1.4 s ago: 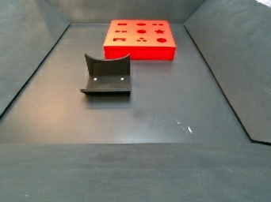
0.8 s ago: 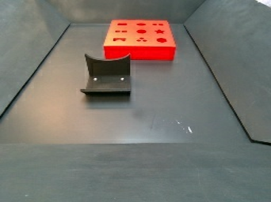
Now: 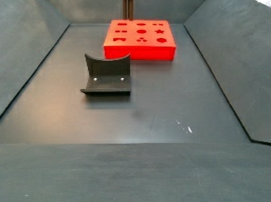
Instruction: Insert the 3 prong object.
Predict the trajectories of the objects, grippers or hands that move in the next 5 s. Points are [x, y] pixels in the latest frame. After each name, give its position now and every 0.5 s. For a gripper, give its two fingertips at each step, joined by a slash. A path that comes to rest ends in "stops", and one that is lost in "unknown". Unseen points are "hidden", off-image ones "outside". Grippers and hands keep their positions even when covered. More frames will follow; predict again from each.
brown three-prong peg: [128, 2] [133, 8] [137, 15] [141, 22] [140, 23] [140, 26] [141, 29] [143, 33] [144, 35] stops
robot gripper: outside [126, 6]/[141, 6] [129, 13]/[146, 14] [133, 19]/[149, 20] [132, 21]/[148, 22] [132, 23]/[148, 24] [133, 27]/[150, 27] [135, 30]/[152, 31] [137, 33]/[153, 33] stops

